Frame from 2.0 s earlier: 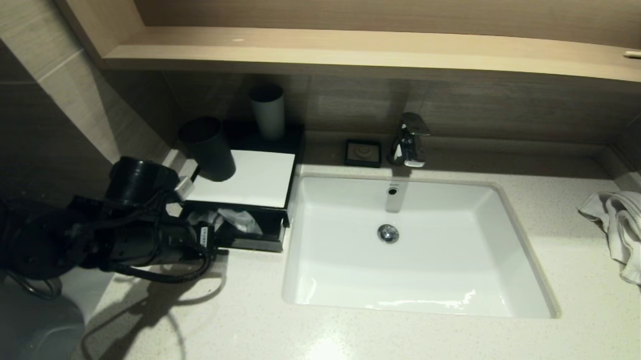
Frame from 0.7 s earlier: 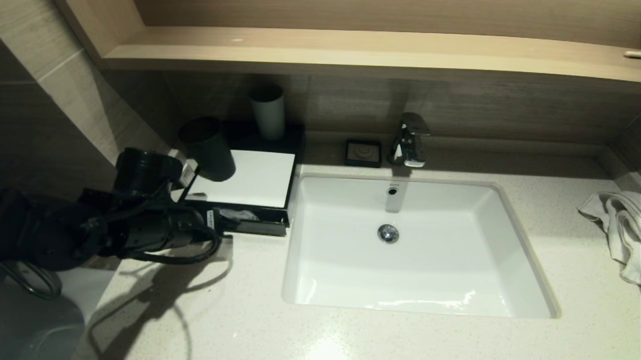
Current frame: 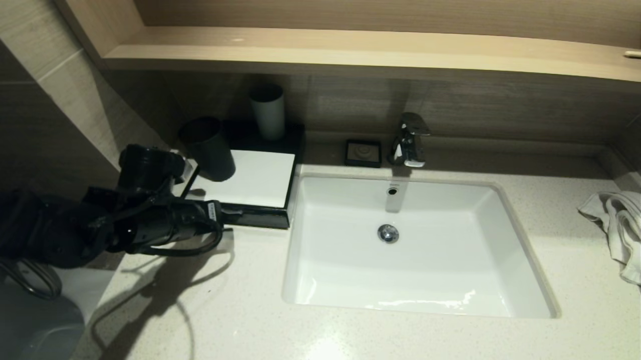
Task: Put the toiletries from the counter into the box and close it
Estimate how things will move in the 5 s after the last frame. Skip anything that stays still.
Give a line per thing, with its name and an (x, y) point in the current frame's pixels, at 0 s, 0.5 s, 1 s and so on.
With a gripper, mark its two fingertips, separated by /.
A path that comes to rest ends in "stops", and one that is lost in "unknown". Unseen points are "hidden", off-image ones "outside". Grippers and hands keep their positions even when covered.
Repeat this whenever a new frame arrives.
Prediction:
robot's left gripper: (214, 218)/(215, 218) (213, 213)/(214, 213) (206, 215)/(208, 215) (197, 219)/(198, 219) (192, 208)/(193, 208) (192, 195)/(194, 195) (191, 194)/(192, 194) (177, 199)/(199, 198) (167, 193)/(210, 191) (171, 190)/(219, 189) (176, 186)/(226, 185)

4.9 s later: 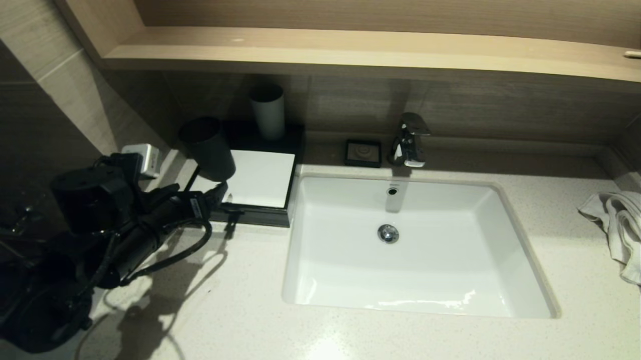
robot's left gripper: (175, 185)/(225, 184) (178, 186)/(228, 185) (182, 184)/(231, 183) (186, 179)/(234, 179) (184, 174)/(233, 175) (186, 172)/(234, 174) (188, 170)/(236, 171) (188, 164)/(236, 165) (190, 163)/(238, 164) stops

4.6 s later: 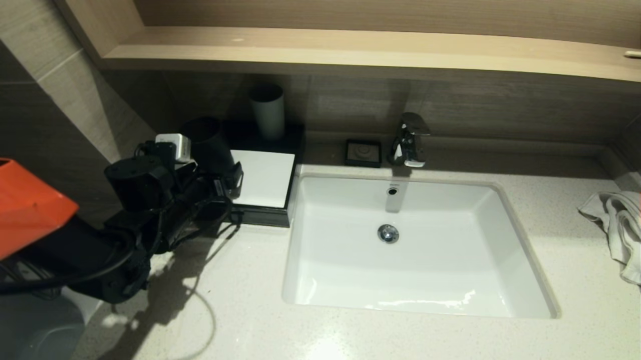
black cup: (208, 149) (208, 148) (208, 146) (208, 142) (207, 138) (209, 130) (213, 120) (217, 113) (220, 113) stops
robot's left gripper: (192, 164)/(239, 164) (194, 165)/(240, 165) (203, 163)/(232, 163) (204, 163)/(231, 163) (203, 157)/(231, 157) (205, 148)/(232, 148) (209, 138)/(236, 137) (212, 128)/(238, 129) (214, 127)/(240, 128) stops

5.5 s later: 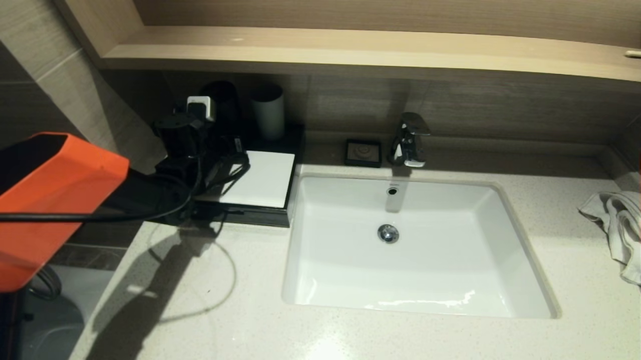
robot's left gripper: (218, 126)/(243, 127) (217, 127)/(242, 127) (218, 128)/(243, 129) (218, 127)/(243, 127) (213, 126)/(248, 126) (209, 127)/(249, 127) (201, 136)/(245, 136) (197, 141)/(232, 139) (213, 142)/(214, 142) stops

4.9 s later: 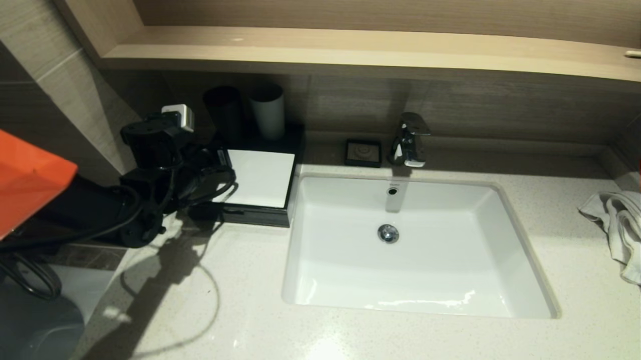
robot's left gripper: (217, 142)/(218, 142) (218, 143)/(219, 143) (220, 141)/(221, 141) (222, 140)/(223, 140) (224, 140)/(225, 140) (225, 136)/(226, 136) (226, 136)/(227, 136) (226, 135)/(227, 135) (222, 139)/(223, 139) (208, 146)/(209, 146) (193, 163)/(195, 163)

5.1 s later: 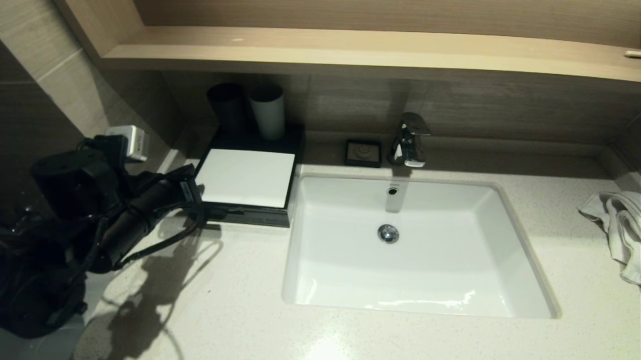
robot's left gripper: (189, 167)/(191, 167) (168, 187)/(170, 187) (147, 222)/(148, 222) (128, 247)/(130, 247) (104, 264)/(106, 264) (78, 275)/(80, 275) (56, 287)/(58, 287) (34, 321)/(36, 321) (17, 352)/(19, 352) outside outside

